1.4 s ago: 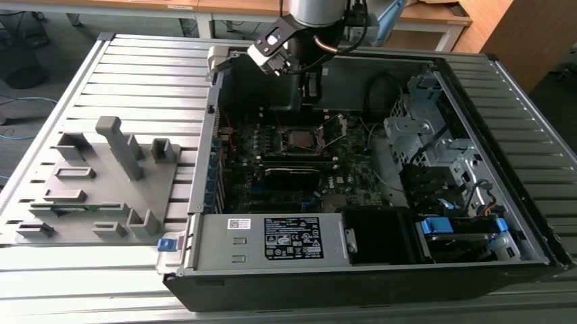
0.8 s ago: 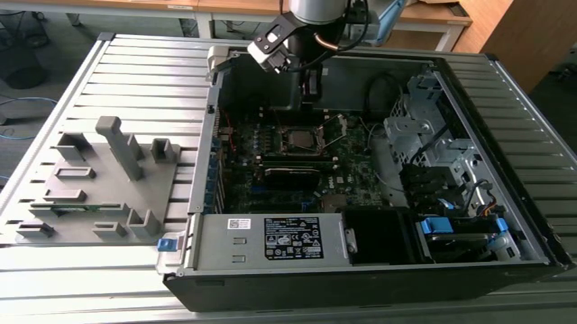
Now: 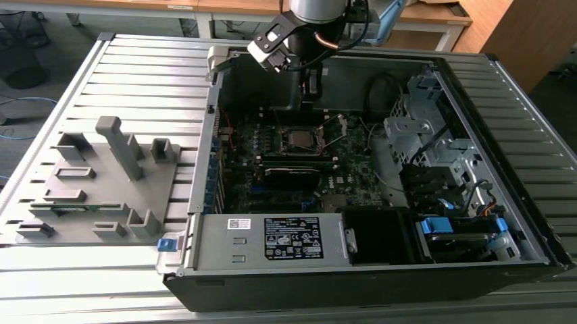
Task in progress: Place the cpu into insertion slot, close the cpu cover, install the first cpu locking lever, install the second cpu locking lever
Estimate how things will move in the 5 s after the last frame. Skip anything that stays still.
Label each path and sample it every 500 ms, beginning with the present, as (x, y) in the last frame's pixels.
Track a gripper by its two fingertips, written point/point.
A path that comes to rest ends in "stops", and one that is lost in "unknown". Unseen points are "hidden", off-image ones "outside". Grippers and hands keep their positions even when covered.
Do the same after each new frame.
gripper: (308, 110)/(308, 110) (308, 110)/(308, 110) (308, 110)/(308, 110) (310, 110)/(310, 110) (313, 110)/(313, 110) (319, 110)/(319, 110) (325, 110)/(325, 110) (333, 110)/(333, 110) (339, 110)/(339, 110) (346, 110)/(346, 110) (353, 110)/(353, 110)

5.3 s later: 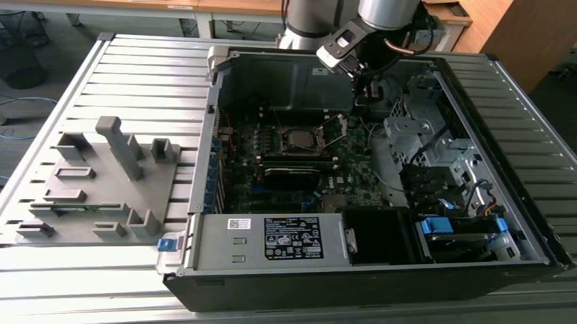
gripper: (357, 110)/(357, 110) (358, 110)/(358, 110) (358, 112)/(358, 112) (359, 115)/(359, 115) (358, 118)/(358, 118) (357, 122)/(357, 121) (356, 124)/(356, 124) stops

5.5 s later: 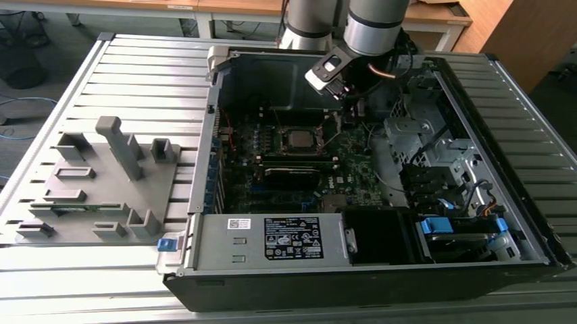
metal CPU socket cover: (330, 129) (328, 128) (323, 128) (316, 132) (308, 135) (300, 139) stops
gripper: (347, 126)/(347, 126) (342, 127)/(342, 126) (339, 127)/(339, 127) (335, 127)/(335, 127) (331, 127)/(331, 127) (327, 128)/(327, 128) (323, 128)/(323, 128) stops

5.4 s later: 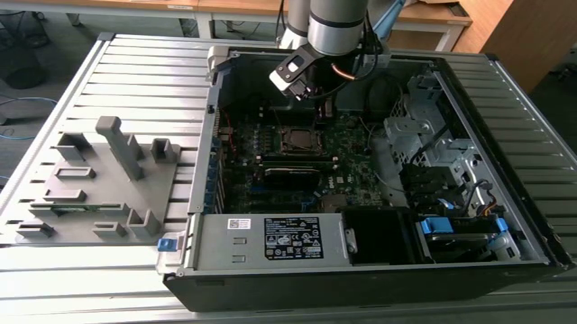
gripper: (321, 128)/(321, 128) (320, 128)/(320, 128) (319, 128)/(319, 128) (319, 128)/(319, 128) (314, 129)/(314, 129) (311, 131)/(311, 131) stops

